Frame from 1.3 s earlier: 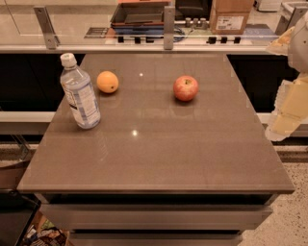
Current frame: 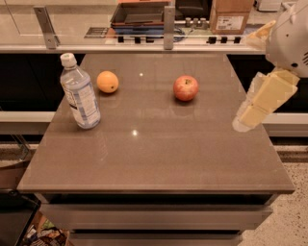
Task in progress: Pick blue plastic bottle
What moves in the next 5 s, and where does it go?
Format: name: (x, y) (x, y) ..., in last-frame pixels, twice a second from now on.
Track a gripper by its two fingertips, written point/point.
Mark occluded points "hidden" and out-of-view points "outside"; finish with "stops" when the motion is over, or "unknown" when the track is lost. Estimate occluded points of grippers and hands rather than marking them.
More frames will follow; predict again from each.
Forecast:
robot gripper: (237, 126)/(243, 41) (199, 124)/(209, 40) (166, 120)/(184, 40) (145, 117)/(170, 39) (145, 111)/(173, 37) (134, 112)/(164, 47) (120, 112)/(149, 52) (103, 113)/(130, 56) (87, 112)/(115, 60) (75, 114)/(103, 62) (66, 114)/(94, 63)

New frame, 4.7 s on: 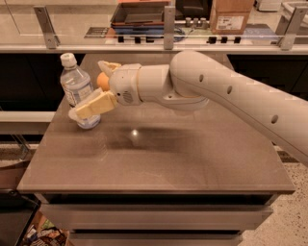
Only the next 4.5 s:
clear plastic bottle with blue label: (80, 94) (80, 94) (80, 94) (79, 94) (78, 94) (77, 93) (75, 88) (74, 79) (70, 68) (65, 57)
robot gripper: (71, 115)/(99, 63) (64, 113)/(92, 63) (59, 108)/(83, 67) (59, 98)/(75, 74) (59, 95)/(74, 74) (58, 93)/(73, 73) (56, 89)/(72, 69) (54, 80)/(70, 59) (50, 70)/(66, 48) (43, 60)/(60, 36)

